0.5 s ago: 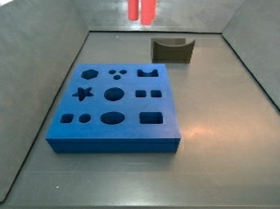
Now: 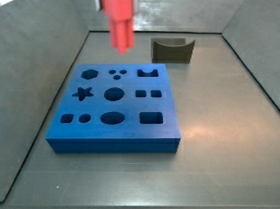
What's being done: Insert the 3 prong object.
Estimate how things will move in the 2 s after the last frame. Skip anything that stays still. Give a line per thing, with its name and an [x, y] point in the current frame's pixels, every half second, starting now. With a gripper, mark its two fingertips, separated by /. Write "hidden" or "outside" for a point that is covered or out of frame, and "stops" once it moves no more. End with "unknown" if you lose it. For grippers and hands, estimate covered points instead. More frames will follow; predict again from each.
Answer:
red three-prong peg: [120, 21] [110, 41] [111, 47] [114, 50] [114, 55]
robot gripper: [99, 10]/[136, 14] [94, 36]/[122, 40] [96, 42]/[123, 47] [99, 46]/[126, 50] [99, 51]/[126, 55]

